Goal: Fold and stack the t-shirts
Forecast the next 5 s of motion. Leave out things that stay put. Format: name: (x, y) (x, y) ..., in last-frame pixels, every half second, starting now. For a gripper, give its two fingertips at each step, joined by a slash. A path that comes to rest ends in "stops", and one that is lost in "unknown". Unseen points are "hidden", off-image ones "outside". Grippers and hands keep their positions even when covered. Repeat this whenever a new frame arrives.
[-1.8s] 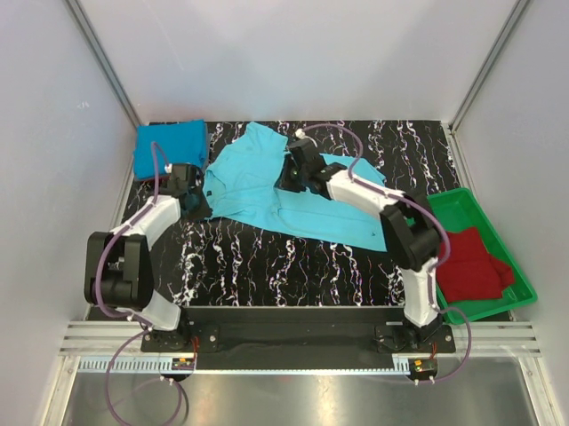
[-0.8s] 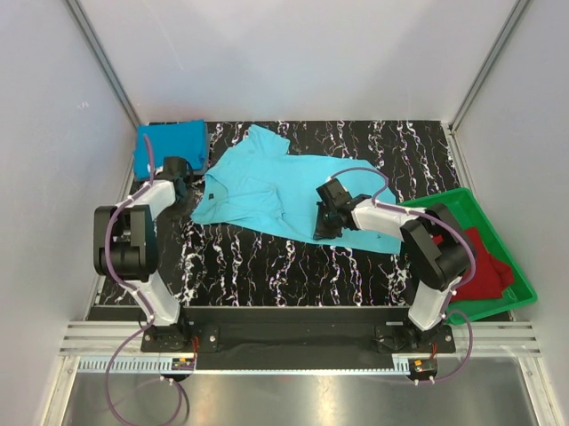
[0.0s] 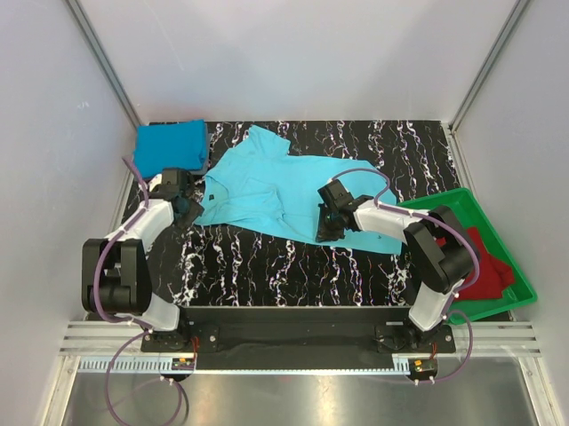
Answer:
robot's left gripper: (191, 224)/(199, 216) (196, 223)/(199, 220) (180, 223)/(180, 223) (173, 244)/(180, 239) (185, 199)/(193, 194) (211, 217)/(218, 213) (208, 224)/(215, 220) (207, 223)/(215, 220) (199, 197)/(210, 193) (205, 186)/(217, 183) (205, 189)/(217, 186)
robot's right gripper: (317, 239)/(319, 240) (317, 240)/(319, 240) (322, 248)/(324, 248) (321, 246)/(324, 246) (272, 193)/(279, 193) (258, 201)/(264, 201) (260, 202)/(260, 202) (267, 195)/(267, 195) (280, 183)/(286, 182) (367, 162)/(371, 163) (371, 174)/(375, 175)

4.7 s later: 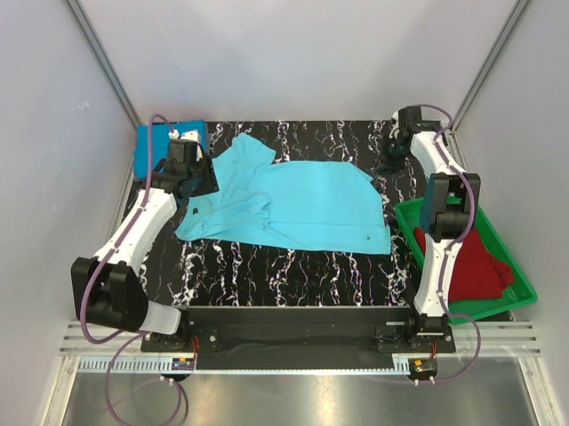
robot's left gripper: (204, 188)/(217, 185) (205, 190)/(218, 187) (206, 190)/(218, 188) (206, 191)/(218, 188) (206, 191)/(218, 188) (206, 161)/(221, 159) (208, 155)/(222, 154) (213, 145)/(228, 145) (209, 154)/(224, 155) (208, 162)/(223, 163) (214, 161)/(222, 162)
robot's right gripper: (373, 172)/(378, 173) (373, 174)/(377, 175) (372, 177)/(376, 178) (370, 176)/(374, 177) (370, 178)/(374, 179) (377, 173)/(377, 173) (380, 164)/(380, 164) (358, 175)/(358, 175) (359, 172)/(359, 172) (369, 172)/(369, 172) (374, 171)/(374, 171)

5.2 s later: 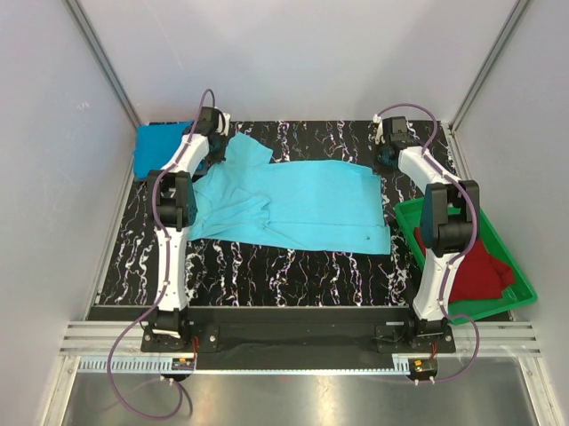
turquoise t-shirt: (285, 201) (285, 203) (284, 207) (284, 212) stops
robot's left gripper: (218, 161)/(218, 161) (213, 152)/(213, 152) (210, 163)/(210, 163) (200, 172)/(200, 172) (198, 189)/(198, 189) (187, 197)/(197, 195) (196, 185)/(209, 182) (211, 169)/(221, 168) (223, 178)/(232, 177) stops
robot's right gripper: (377, 171)/(377, 171) (388, 171)/(388, 171) (391, 179)/(391, 179) (390, 188)/(390, 188) (385, 196)/(385, 196) (381, 207)/(387, 208) (347, 183)/(355, 184) (321, 183)/(327, 183) (318, 184)/(324, 184) stops

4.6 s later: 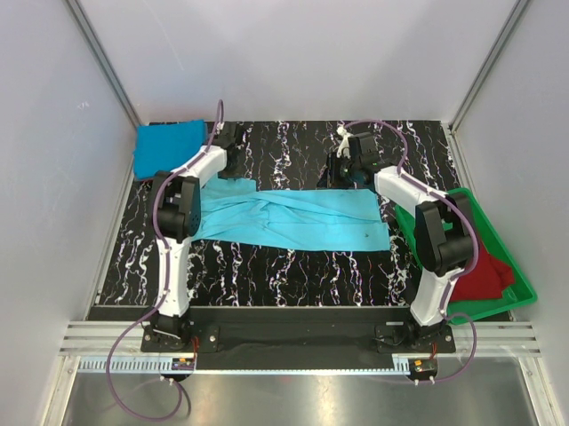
robot's left gripper: (227, 178)/(234, 178) (226, 177)/(235, 176) (228, 177)/(236, 176) (229, 177)/(237, 176) (230, 177)/(238, 177) (234, 177)/(235, 177) (234, 168)/(234, 168) (230, 173)/(230, 173) (218, 180)/(218, 180) (207, 195)/(207, 195) (208, 230)/(216, 227)
robot's right gripper: (318, 186)/(324, 186) (318, 187)/(324, 187) (318, 187)/(324, 187) (317, 186)/(323, 186) (317, 186)/(323, 186) (318, 186)/(323, 185) (321, 188)/(328, 188) (325, 195)/(332, 196) (336, 206)/(342, 207) (352, 215)/(358, 215) (357, 218)/(362, 218)

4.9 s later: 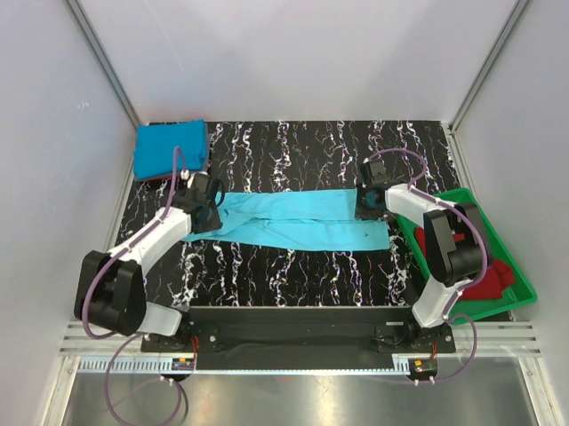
robot's left gripper: (207, 228)/(214, 226) (197, 209)/(211, 202) (211, 212)/(213, 211) (201, 224)/(201, 224) (186, 219)/(198, 212) (190, 243)/(199, 236) (189, 245)/(194, 239) (182, 241)/(189, 234) (197, 189)/(204, 184) (214, 198)/(222, 195) (208, 192)/(218, 187)
robot's right gripper: (357, 217)/(362, 218) (355, 211)/(360, 211) (336, 202)/(343, 203) (354, 204)/(359, 205) (368, 206)/(374, 208) (366, 214)/(372, 215) (368, 218)/(372, 220) (372, 216)/(376, 218) (341, 203)/(346, 205) (350, 210)/(354, 212) (359, 208)/(364, 209)

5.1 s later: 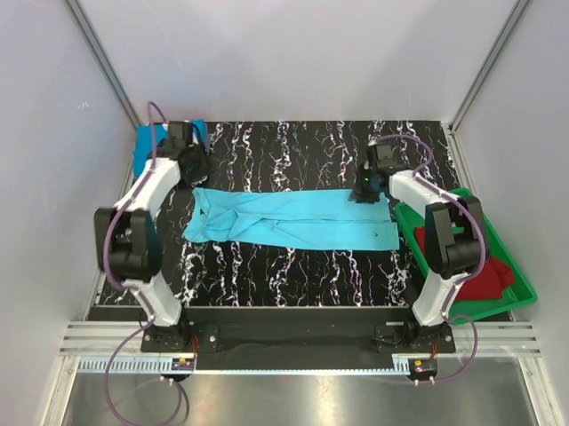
robot's left gripper: (201, 178)/(213, 173) (188, 217)/(196, 208) (184, 215)/(191, 206) (185, 216)/(192, 207) (187, 225)/(194, 217) (196, 240)/(203, 233) (200, 243)/(207, 236) (199, 241)/(204, 234) (203, 242)/(206, 238) stops
robot's right gripper: (349, 199)/(355, 200) (257, 191)/(266, 181) (237, 208)/(244, 195) (236, 212)/(240, 206) (245, 218)/(245, 218) (245, 227)/(245, 227) (249, 235)/(249, 235) stops

